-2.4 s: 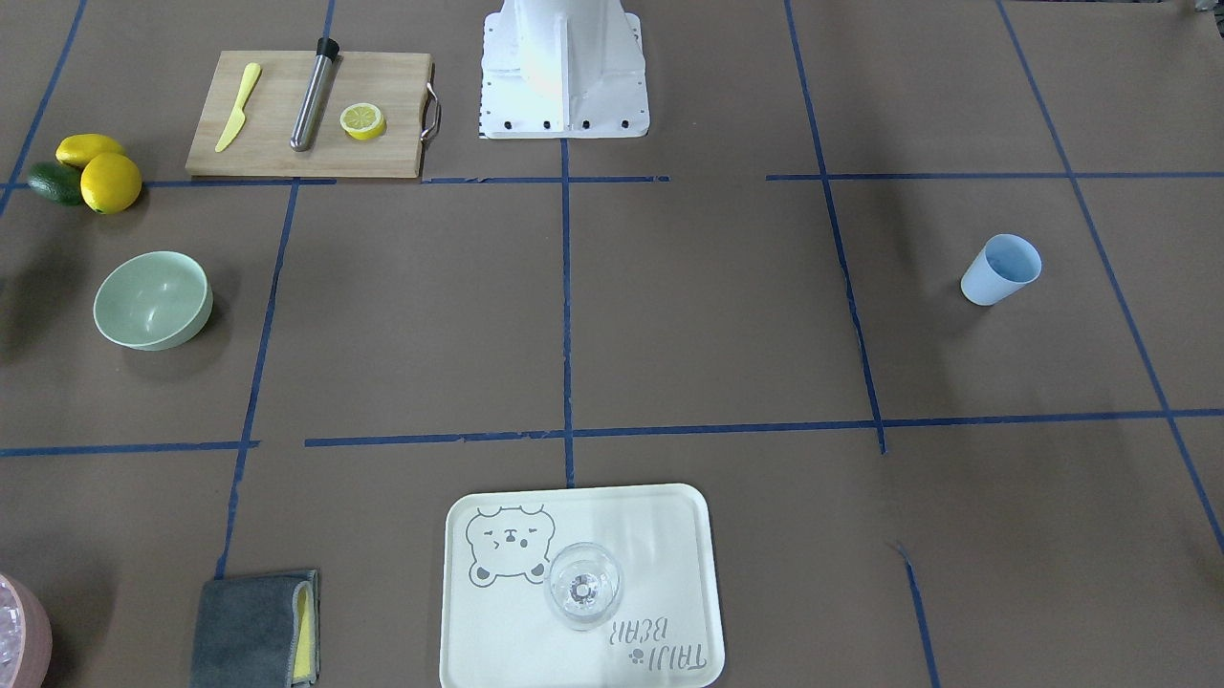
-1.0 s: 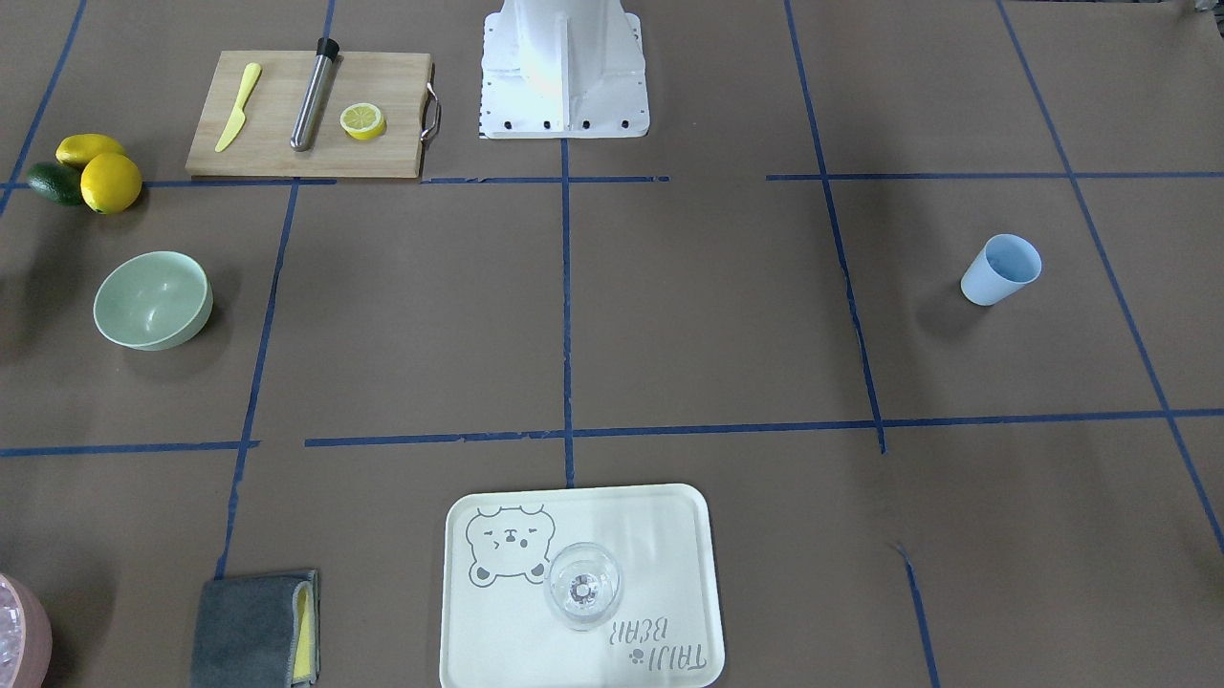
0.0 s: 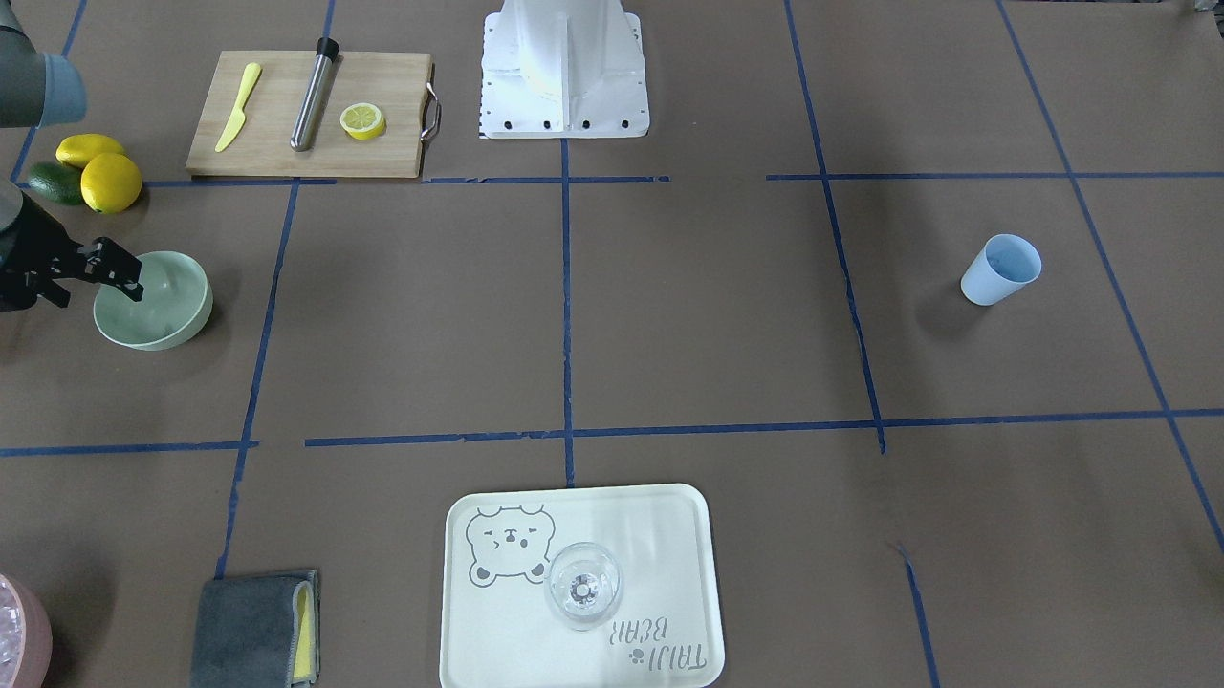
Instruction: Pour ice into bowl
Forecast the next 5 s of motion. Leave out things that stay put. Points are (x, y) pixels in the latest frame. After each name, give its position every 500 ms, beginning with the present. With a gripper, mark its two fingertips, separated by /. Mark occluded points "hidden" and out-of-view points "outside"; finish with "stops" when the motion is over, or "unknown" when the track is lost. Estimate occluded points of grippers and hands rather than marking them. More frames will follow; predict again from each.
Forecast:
green bowl: (153, 300) (156, 299) (190, 294) (284, 283) (398, 283) (522, 288) (627, 293) stops
robot's left gripper: outside outside outside outside outside outside outside outside outside outside outside/(1220, 249)
robot's right gripper: (137, 297)/(68, 303) (138, 307)/(101, 310) (132, 306)/(126, 306) (212, 297)/(207, 298) (426, 277)/(422, 277) (567, 275)/(563, 275) (582, 295)/(579, 294) (583, 299)/(579, 298) (585, 298)/(582, 297) (601, 297)/(570, 291) (615, 277)/(552, 268)

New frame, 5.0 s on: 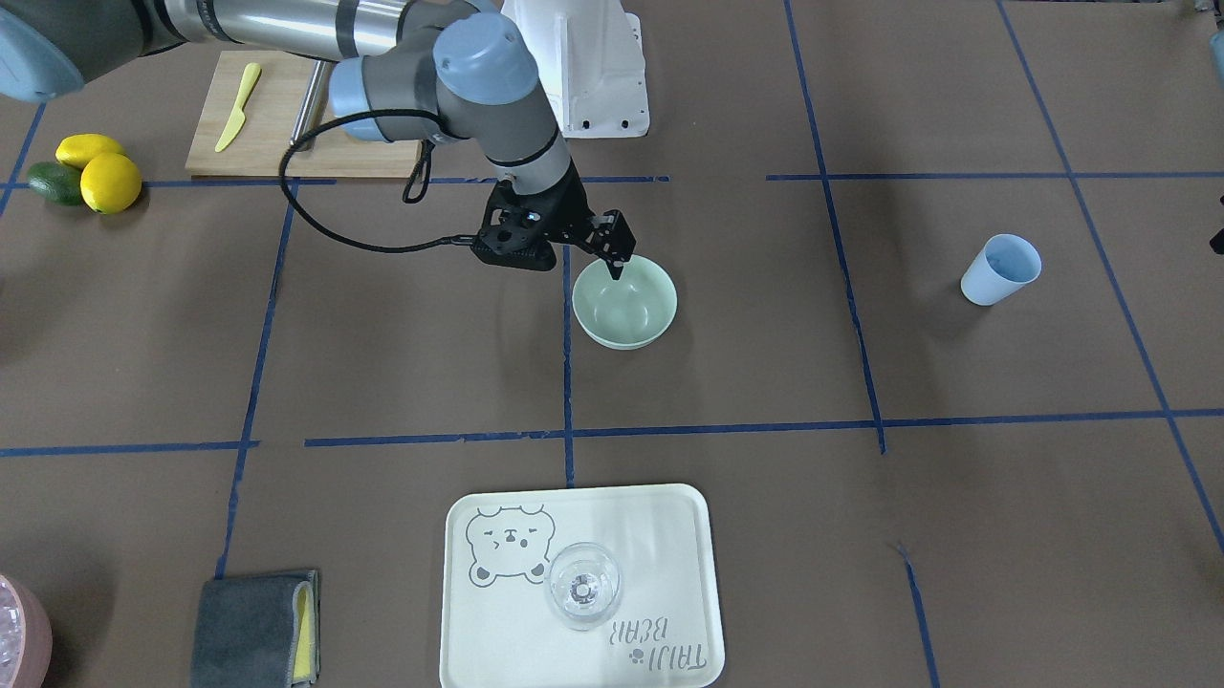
robot's left gripper: outside/(1220, 249) (1190, 268)/(1126, 247) (1123, 258)/(1061, 246) (1094, 242)/(1033, 240) (1068, 235)/(1006, 235) (1039, 227)/(976, 227) (1016, 227)/(957, 229) (1011, 238)/(953, 242) (1015, 247)/(956, 252) (1018, 253)/(961, 258) (1021, 258)/(963, 263)
robot's right gripper: (614, 277)/(552, 268) (478, 289)/(414, 281) (337, 320)/(269, 315) (323, 321)/(255, 317) stops

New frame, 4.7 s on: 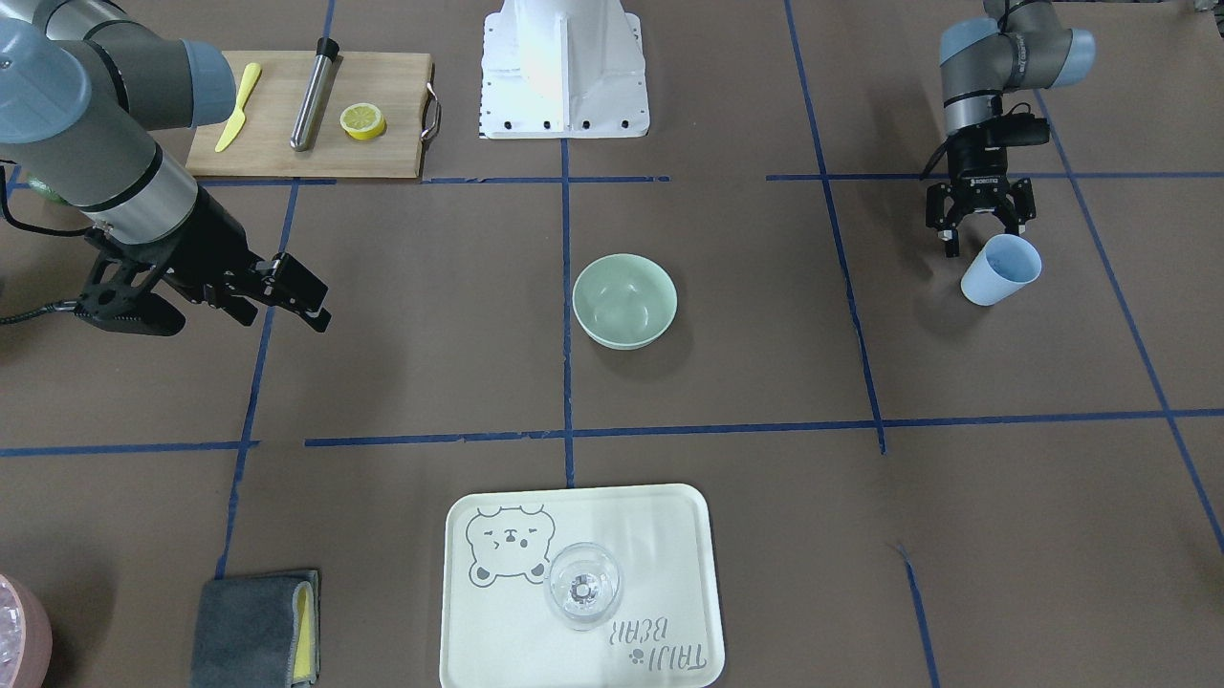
light blue cup: (1000, 269) (1002, 270) (1004, 271) (1006, 272) (1007, 273) (1001, 275) (989, 278) (978, 281) (939, 276) (873, 264) (806, 268)
robot's left gripper: (1012, 255)/(956, 259) (1028, 259)/(969, 266) (1032, 265)/(973, 273) (1031, 273)/(973, 281) (1031, 280)/(973, 289) (1028, 285)/(971, 295) (1020, 295)/(979, 302) (1003, 308)/(956, 311) (959, 310)/(912, 309) (892, 299)/(840, 294) (830, 296)/(775, 291)

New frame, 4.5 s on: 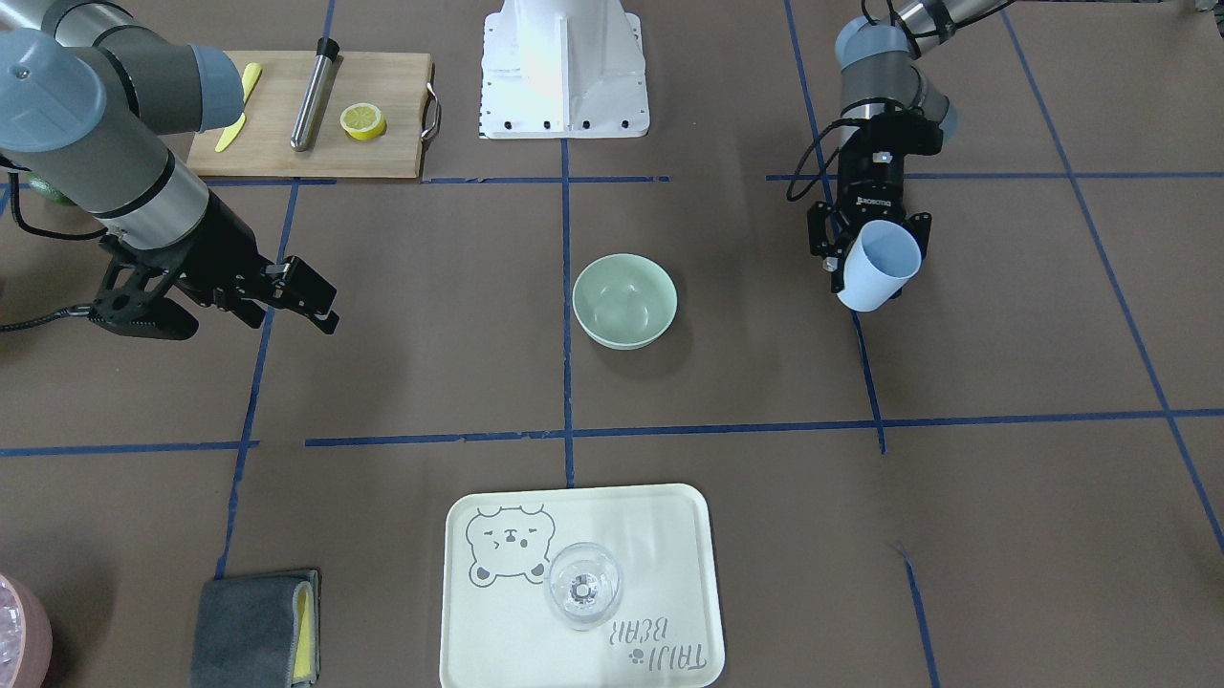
light blue cup: (880, 264) (813, 268) (748, 271) (722, 274) (695, 276) (680, 278) (676, 281) (672, 278) (671, 274) (672, 270) (683, 254)
ice cubes: hidden hidden (750, 273) hidden hidden hidden hidden (616, 300) (619, 306) stops
robot's left gripper: (901, 300)/(850, 295) (834, 295)/(780, 290) (779, 303)/(726, 303) (726, 303)/(685, 308) (715, 300)/(691, 309) (697, 296)/(691, 307) (690, 299)/(696, 310) (683, 297)/(700, 307) (678, 295)/(700, 304) (680, 286)/(698, 298) (698, 270)/(700, 288)
robot's right gripper: (332, 328)/(265, 324) (314, 332)/(246, 325) (225, 345)/(156, 337) (207, 348)/(136, 340) stops

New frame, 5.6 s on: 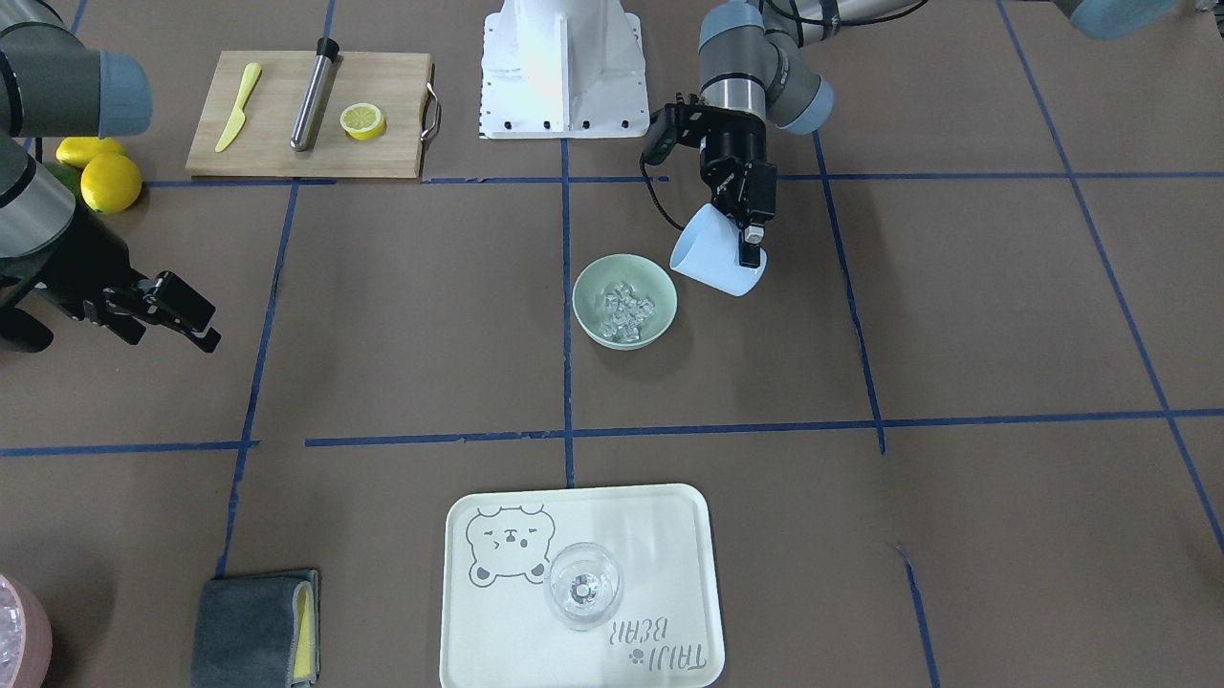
light blue cup: (717, 250) (758, 259) (801, 267) (866, 265) (931, 263) (975, 262) (1001, 262) (999, 268) (996, 273) stops
robot's left gripper: (743, 269)/(720, 288) (796, 280)/(758, 295) (829, 296)/(779, 299) (893, 292)/(843, 290) (956, 287)/(909, 284) (980, 287)/(936, 286) (1011, 287)/(965, 289) (1009, 293)/(963, 295) (1006, 299)/(961, 302) stops

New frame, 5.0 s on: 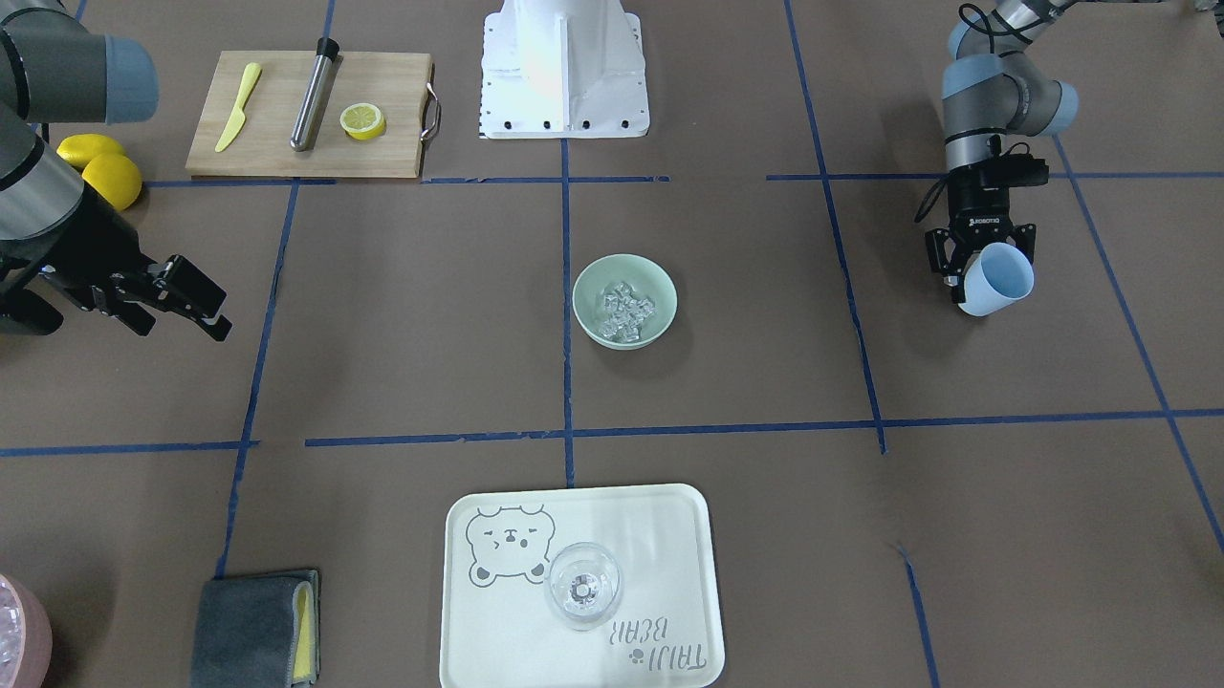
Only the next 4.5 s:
robot's left gripper: (1006, 303)/(961, 305) (1007, 303)/(963, 305) (1006, 303)/(962, 305) (1016, 297)/(955, 300) (1021, 294)/(958, 297) (1037, 277)/(974, 279) (1025, 273)/(962, 272) (1014, 257)/(952, 252) (1009, 240)/(948, 229) (1078, 243)/(1012, 226)
robot's right gripper: (224, 335)/(153, 331) (226, 334)/(155, 330) (227, 333)/(155, 329) (227, 331)/(156, 328) (229, 327)/(158, 324) (229, 328)/(158, 325) (229, 327)/(158, 324) (230, 326)/(159, 323) (241, 322)/(169, 320) (311, 304)/(240, 304)

